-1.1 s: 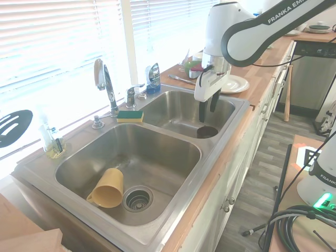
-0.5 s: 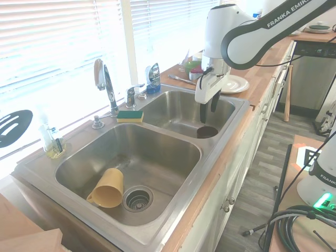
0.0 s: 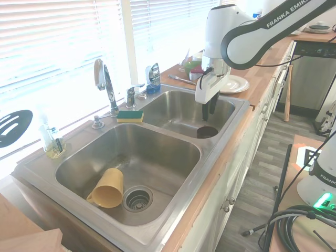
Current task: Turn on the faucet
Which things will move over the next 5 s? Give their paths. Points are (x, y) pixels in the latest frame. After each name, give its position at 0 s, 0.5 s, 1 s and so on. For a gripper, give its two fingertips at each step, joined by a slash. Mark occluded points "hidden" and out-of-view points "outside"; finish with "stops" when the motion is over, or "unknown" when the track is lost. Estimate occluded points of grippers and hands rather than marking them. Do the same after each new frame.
chrome faucet handle: (134, 88) (134, 88) (134, 88) (134, 88) (134, 88) (132, 87) (130, 85) stops
gripper: (213, 114)/(206, 122) (210, 115)/(207, 118) (183, 109)/(183, 109) (159, 99)/(159, 99) (148, 93)/(148, 93) (141, 90)/(141, 90) (128, 80)/(128, 80) (140, 89)/(140, 89) (155, 98)/(155, 98) (171, 103)/(171, 103) (198, 114)/(198, 114)

